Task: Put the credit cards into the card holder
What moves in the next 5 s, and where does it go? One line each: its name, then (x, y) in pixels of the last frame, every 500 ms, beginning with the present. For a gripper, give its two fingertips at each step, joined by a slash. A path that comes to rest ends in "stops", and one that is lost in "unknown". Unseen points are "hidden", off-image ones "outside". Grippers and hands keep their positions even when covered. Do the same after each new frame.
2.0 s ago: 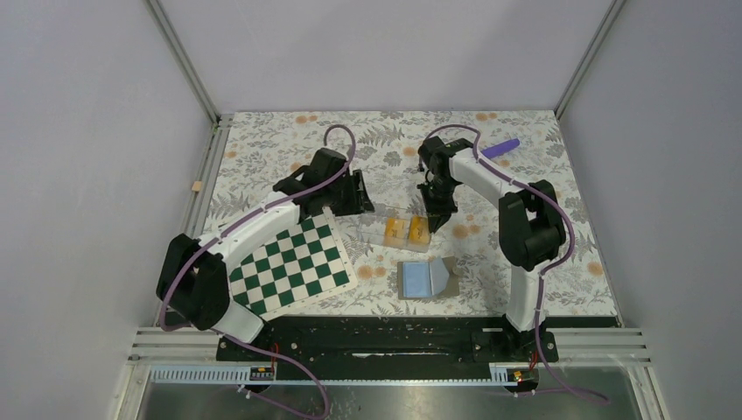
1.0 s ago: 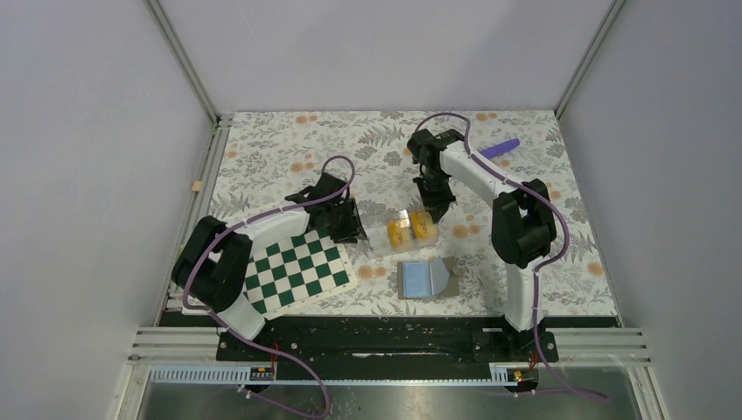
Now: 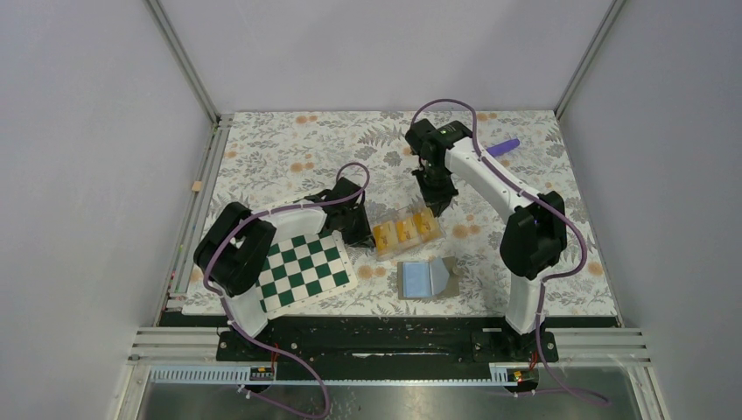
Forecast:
orange credit card: (425, 224) (415, 230) (407, 236) stops
robot's right gripper: (436, 215)/(436, 215) (425, 213)/(443, 209) (418, 213)/(439, 209) (402, 219)/(415, 218) (395, 235)/(405, 235) (397, 240)/(399, 241) (397, 244)/(397, 244) (396, 244)/(396, 244) (392, 240)/(392, 240) (388, 238)/(392, 239) (396, 237)/(417, 239)

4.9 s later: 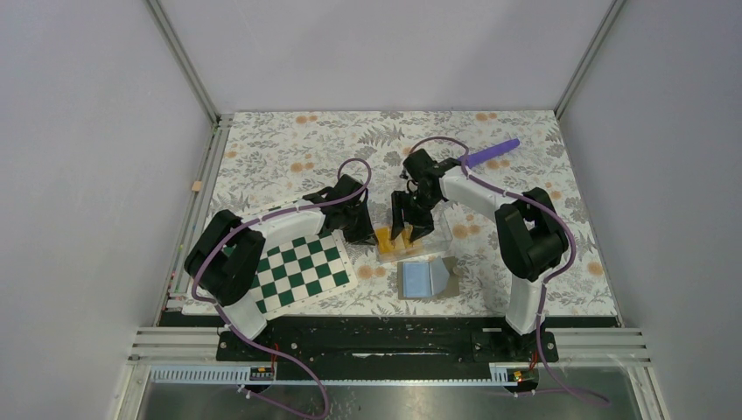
robot's right gripper: (393, 238)/(410, 240) (404, 228)/(429, 232) (392, 235)/(417, 239) (379, 242)/(404, 246) (379, 243)/(405, 246) (383, 245)/(398, 247) (393, 247)/(398, 247) (398, 247)/(398, 247) (396, 244)/(398, 244) (393, 243)/(404, 242) (399, 246)/(399, 246)

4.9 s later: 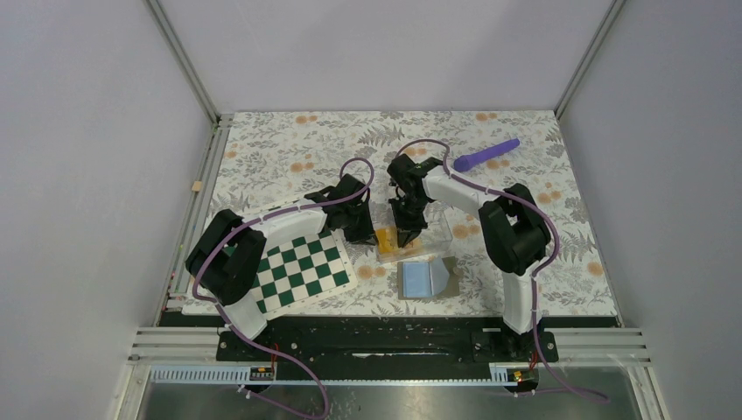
orange credit card: (387, 241) (387, 241) (387, 241) (387, 241) (387, 241) (386, 239) (386, 231) (412, 239) (427, 261) (433, 266) (436, 267)
robot's left gripper: (376, 243)/(377, 243) (376, 243)/(377, 243) (376, 243)/(377, 243) (376, 243)/(377, 243) (376, 243)/(377, 243) (376, 243)/(377, 243) (368, 243)/(376, 242) (374, 236)/(382, 235) (396, 277)/(400, 277) (398, 287)/(400, 287) (400, 286)/(401, 286)
robot's right gripper: (400, 245)/(401, 245) (395, 245)/(403, 245) (397, 245)/(399, 245) (391, 245)/(398, 245) (388, 245)/(399, 245) (387, 245)/(387, 245) (386, 234)/(386, 234) (418, 239)/(418, 239) (435, 277)/(435, 277) (437, 272)/(437, 272) (438, 271)/(438, 271)

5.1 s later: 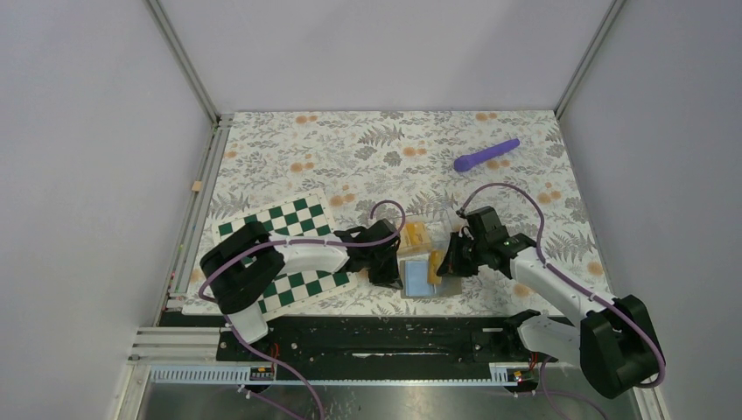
orange credit card: (436, 268) (436, 272) (435, 272) (436, 280) (432, 281) (426, 275) (430, 276) (431, 276) (424, 277) stops
robot's left gripper: (400, 286)/(401, 286) (401, 286)/(402, 286) (401, 286)/(402, 286) (402, 285)/(403, 285) (402, 286)/(403, 286) (401, 287)/(401, 287) (402, 286)/(403, 286) (406, 283)/(407, 283) (401, 282)/(403, 283) (406, 271)/(418, 271) (416, 269)/(426, 268)
robot's right gripper: (438, 273)/(438, 273) (438, 278)/(438, 278) (438, 274)/(438, 274) (438, 287)/(438, 287) (435, 289)/(435, 289) (427, 280)/(427, 280) (427, 279)/(439, 283) (424, 280)/(437, 284) (417, 283)/(434, 287) (426, 275)/(438, 277) (431, 282)/(432, 282)

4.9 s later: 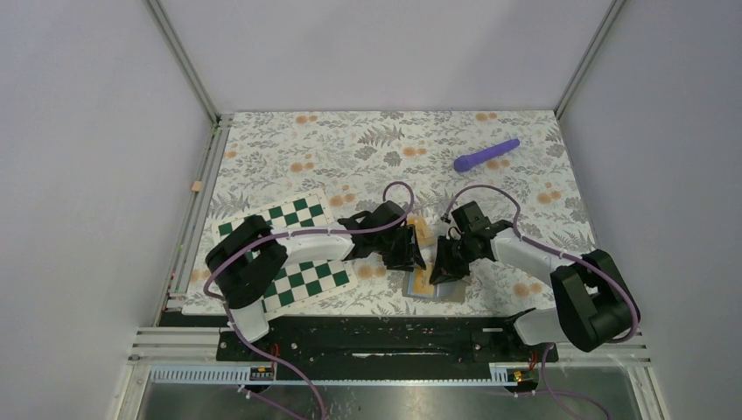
grey card holder with blue sleeves: (435, 282) (435, 282) (439, 282) (445, 285) (447, 285) (448, 285) (448, 286) (446, 288) (445, 290) (422, 286) (406, 283)
orange credit card: (424, 278) (425, 279) (428, 280) (435, 282) (436, 282) (437, 282) (438, 282) (439, 283) (439, 285) hidden hidden
robot's left gripper: (414, 268)/(425, 267) (415, 271)/(426, 270) (413, 277)/(421, 277) (420, 277)/(427, 277) (420, 280)/(429, 281) (422, 281)/(433, 282) (423, 280)/(434, 281) (432, 277)/(442, 279) (438, 279)/(439, 279) (413, 276)/(414, 276) (402, 277)/(415, 278)
robot's right gripper: (431, 281)/(432, 282) (431, 282)/(431, 282) (431, 282)/(431, 282) (434, 283)/(434, 283) (446, 284)/(450, 285) (449, 294)/(449, 294) (446, 295)/(446, 295) (445, 295)/(445, 295) (444, 293)/(444, 293) (441, 278)/(444, 279) (439, 272)/(444, 273)

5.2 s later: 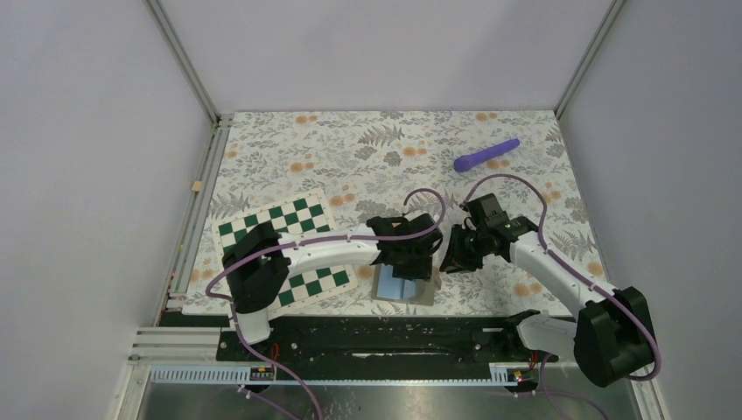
robot's left gripper: (413, 278)/(428, 278) (428, 283)/(446, 283) (387, 227)/(401, 220) (374, 234)/(388, 230) (377, 242)/(383, 241) stops
robot's right gripper: (441, 268)/(446, 270) (441, 254)/(450, 257) (422, 222)/(435, 226) (406, 228)/(420, 231) (400, 240)/(409, 241) (400, 233)/(409, 234) (398, 233)/(404, 233) (399, 241)/(403, 241) stops

